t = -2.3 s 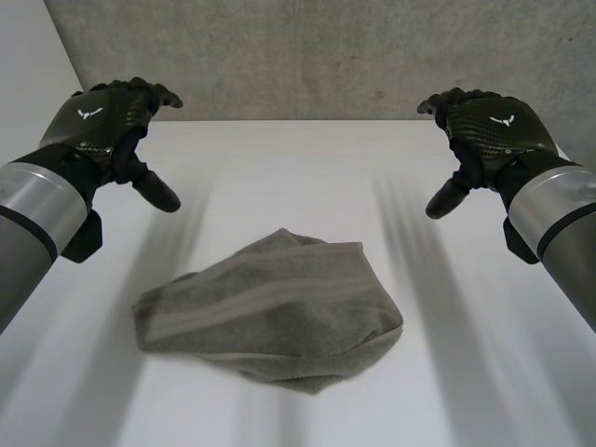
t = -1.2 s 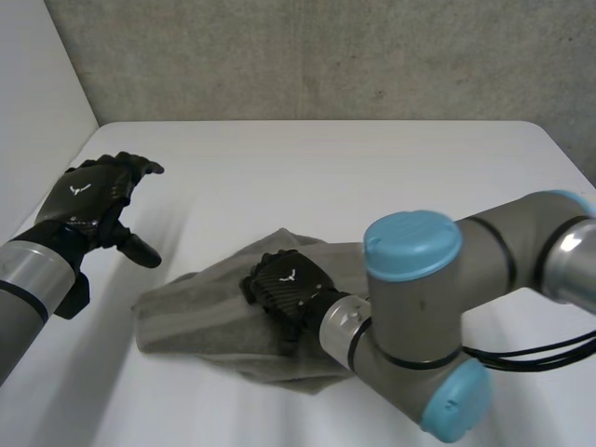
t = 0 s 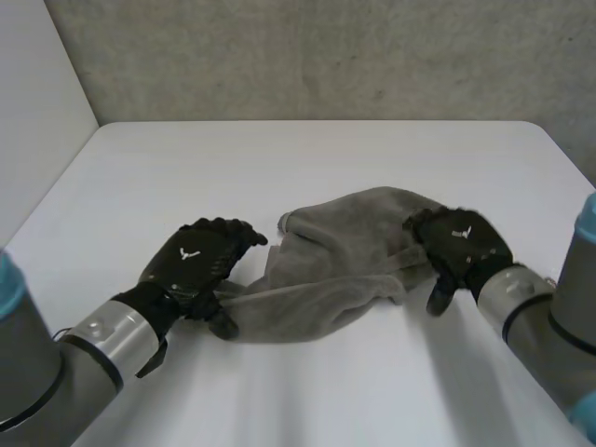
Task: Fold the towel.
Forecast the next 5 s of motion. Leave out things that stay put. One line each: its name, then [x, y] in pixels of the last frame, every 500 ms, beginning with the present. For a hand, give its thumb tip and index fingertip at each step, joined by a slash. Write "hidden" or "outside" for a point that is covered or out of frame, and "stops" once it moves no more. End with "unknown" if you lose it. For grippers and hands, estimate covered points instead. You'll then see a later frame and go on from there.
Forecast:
gray towel: [331, 265] [331, 265] [332, 273] [321, 227] [310, 181] [304, 187] [307, 253] [312, 261] [317, 267] [308, 258] [311, 258]
left robot hand: [231, 333]/[265, 242] [213, 326]/[235, 292] [210, 350]/[237, 309] [188, 260]/[211, 223] [165, 170]/[185, 136] [151, 154]/[169, 122] [144, 230]/[160, 197] [142, 238]/[156, 206] [140, 244]/[153, 213] [139, 244]/[151, 214] [147, 262]/[161, 232]
right robot hand: [434, 310]/[407, 225] [400, 306]/[379, 275] [398, 304]/[376, 273] [404, 239]/[382, 207] [411, 174]/[387, 142] [421, 186]/[401, 151] [448, 292]/[431, 254] [436, 350]/[410, 295] [426, 387]/[393, 330] [433, 328]/[413, 291] [480, 283]/[463, 254]

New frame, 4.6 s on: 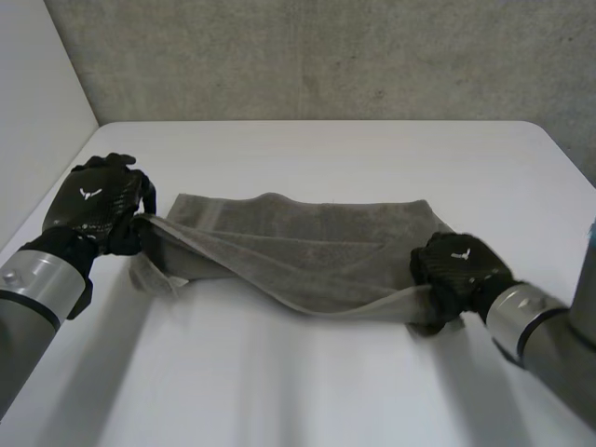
gray towel: [305, 256] [312, 258] [314, 256] [316, 254] [319, 232] [332, 104] [329, 107] [314, 223] [316, 217] [315, 216] [319, 219]
left robot hand: [139, 244]/[151, 214] [149, 266]/[164, 237] [150, 279]/[163, 247] [151, 292]/[162, 257] [143, 258]/[155, 217] [130, 107]/[144, 83] [141, 111]/[157, 87] [164, 259]/[181, 222] [151, 266]/[168, 229] [138, 257]/[157, 219] [97, 220]/[116, 179]
right robot hand: [435, 315]/[418, 281] [491, 275]/[474, 248] [493, 276]/[475, 247] [495, 277]/[475, 247] [502, 269]/[479, 241] [503, 133]/[485, 97] [489, 142]/[471, 107] [479, 278]/[457, 250] [500, 275]/[480, 246] [511, 267]/[491, 238] [546, 212]/[524, 183]

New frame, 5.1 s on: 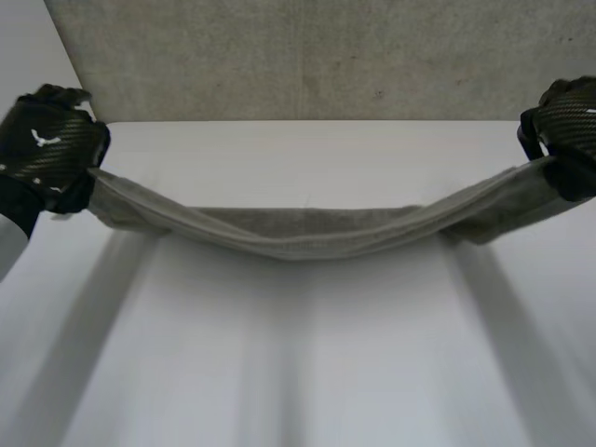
gray towel: [321, 222] [317, 257] [310, 256] [306, 255] [303, 255] [302, 255] [320, 259] [388, 269] [328, 270] stops
left robot hand: [80, 204]/[99, 163] [122, 218]/[135, 193] [139, 218]/[153, 186] [135, 225]/[152, 176] [133, 239]/[152, 176] [140, 277]/[162, 206] [148, 280]/[165, 208] [147, 280]/[163, 206] [153, 275]/[170, 200] [260, 284]/[288, 202] [292, 303]/[319, 226]
right robot hand: [560, 186]/[536, 158] [502, 230]/[478, 207] [485, 224]/[462, 189] [487, 217]/[462, 164] [486, 231]/[459, 162] [476, 306]/[451, 240] [499, 285]/[483, 249] [539, 254]/[530, 219] [253, 312]/[230, 283] [410, 315]/[361, 230] [420, 336]/[386, 255]

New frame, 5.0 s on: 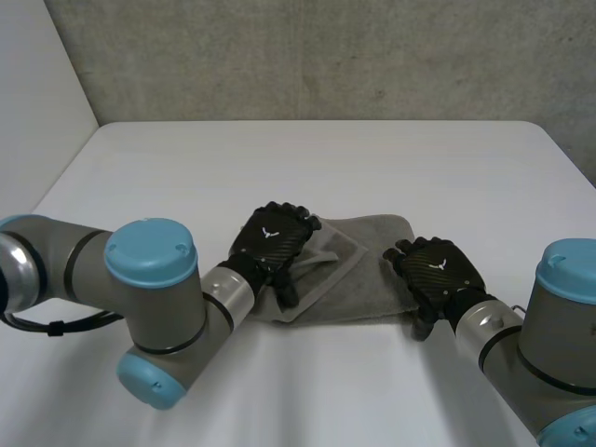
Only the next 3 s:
gray towel: [328, 270] [309, 265] [312, 268] [316, 277] [320, 288] [323, 294] [325, 294]
left robot hand: [292, 303]/[319, 226] [202, 271]/[215, 202] [203, 254]/[215, 175] [198, 254]/[209, 173] [191, 259]/[201, 177] [206, 243]/[214, 157] [267, 294]/[282, 211]
right robot hand: [420, 336]/[386, 255] [419, 336]/[386, 256] [421, 321]/[398, 275] [374, 328]/[347, 286] [314, 341]/[279, 295] [324, 344]/[272, 270] [370, 326]/[333, 243]

